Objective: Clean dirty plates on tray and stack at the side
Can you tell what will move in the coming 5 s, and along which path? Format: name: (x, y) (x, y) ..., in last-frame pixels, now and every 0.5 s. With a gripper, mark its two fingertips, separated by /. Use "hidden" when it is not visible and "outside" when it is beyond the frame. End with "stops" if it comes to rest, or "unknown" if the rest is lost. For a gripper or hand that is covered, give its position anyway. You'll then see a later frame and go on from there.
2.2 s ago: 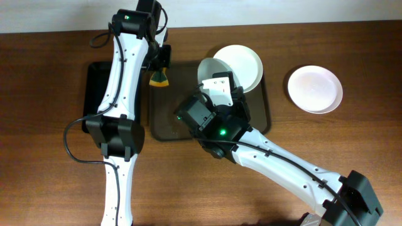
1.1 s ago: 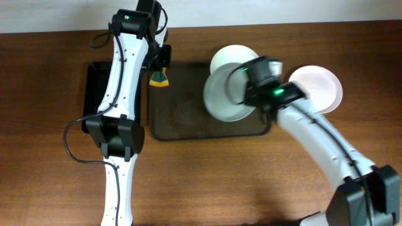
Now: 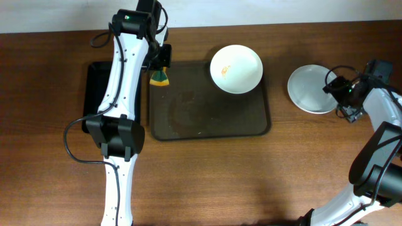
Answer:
yellow and green sponge: (160, 77) (160, 77) (161, 77) (161, 77) (161, 77) (161, 77) (161, 77) (173, 89) (189, 105) (198, 94) (202, 93)
cream white plate: (236, 69) (236, 70) (232, 76) (211, 101) (201, 108) (199, 105) (198, 103) (197, 100) (197, 97) (198, 92) (198, 93)
robot's left gripper: (162, 68)/(162, 68) (164, 68)/(164, 68) (164, 68)/(164, 68) (164, 67)/(164, 67) (164, 67)/(164, 67) (164, 67)/(164, 67) (164, 67)/(164, 67) (176, 76)/(176, 76) (193, 99)/(193, 99) (199, 86)/(199, 86) (176, 99)/(176, 99)
robot's right gripper: (327, 90)/(343, 110) (263, 69)/(274, 74) (248, 93)/(253, 95) (232, 110)/(234, 110) (218, 93)/(230, 92) (216, 96)/(229, 92) (222, 101)/(223, 101) stops

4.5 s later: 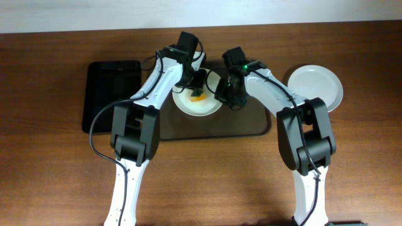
yellow and green sponge: (198, 94) (202, 93) (206, 91) (210, 90) (193, 95) (193, 97) (200, 96) (197, 105) (188, 107) (175, 105) (170, 103)
cream white plate: (198, 92) (198, 93) (198, 93) (199, 94) (194, 96) (193, 99) (193, 98) (191, 102) (189, 103) (189, 102) (190, 100)
robot's left gripper: (199, 86)/(199, 86) (176, 99)/(176, 99) (210, 100)/(210, 100) (208, 85)/(208, 85) (190, 85)/(190, 85) (202, 98)/(202, 98) (185, 88)/(185, 88) (182, 105)/(182, 105) (213, 99)/(213, 99) (176, 103)/(176, 103) (171, 111)/(171, 111)
robot's right gripper: (223, 102)/(223, 102) (222, 103)/(222, 103) (222, 103)/(222, 103) (224, 102)/(224, 102) (218, 100)/(218, 101) (217, 104)/(217, 104) (216, 104)/(216, 104) (214, 106)/(214, 106) stops

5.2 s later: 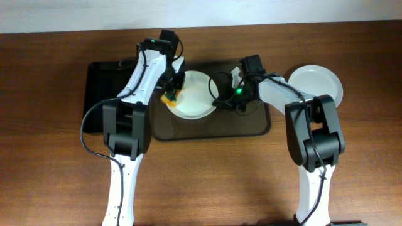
yellow and green sponge: (171, 97) (178, 98) (172, 73) (171, 75) (169, 77) (168, 81) (159, 85) (121, 90) (110, 94) stops
cream white plate: (192, 95) (194, 94) (195, 96) (216, 87) (237, 76) (247, 65) (251, 69) (296, 67) (316, 63) (318, 73) (315, 82)
robot's left gripper: (175, 92)/(175, 92) (185, 92)/(185, 92) (177, 70)/(177, 70) (172, 70)/(172, 70) (173, 71)/(173, 71) (173, 75)/(173, 75) (163, 80)/(163, 80) (116, 80)/(116, 80) (102, 87)/(129, 82) stops
robot's right gripper: (215, 106)/(215, 106) (217, 105)/(217, 105) (219, 107)/(219, 107) (261, 93)/(262, 93) (264, 80)/(264, 80) (270, 73)/(270, 73) (286, 78)/(286, 78) (333, 84)/(333, 84) (330, 80)/(330, 81) (343, 92)/(343, 92) (337, 99)/(338, 99)

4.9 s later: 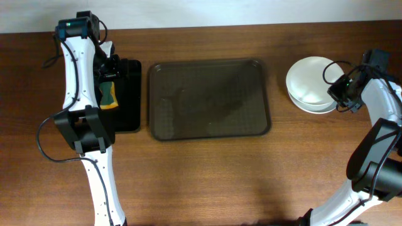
robot's left gripper: (103, 85)/(130, 80) (103, 85)/(130, 80) (103, 85)/(130, 80) (103, 85)/(130, 80) (103, 85)/(130, 80) (103, 85)/(130, 80) (103, 85)/(130, 80) (103, 85)/(130, 80) (103, 85)/(130, 80) (103, 84)/(131, 79) (60, 38)/(105, 37)
robot's right gripper: (337, 97)/(337, 98) (332, 98)/(344, 109) (337, 73)/(357, 82) (315, 82)/(357, 89) (318, 90)/(361, 97) (306, 109)/(344, 110) (288, 129)/(322, 126) (279, 138)/(309, 135) stops

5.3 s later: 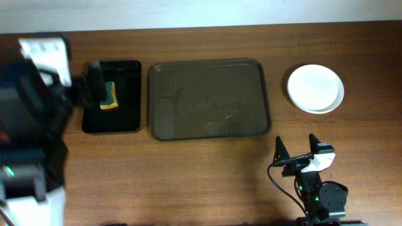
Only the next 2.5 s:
robot's left gripper: (50, 63)/(97, 63) (77, 125)/(118, 125) (92, 140)/(129, 140) (96, 143)/(132, 144) stops

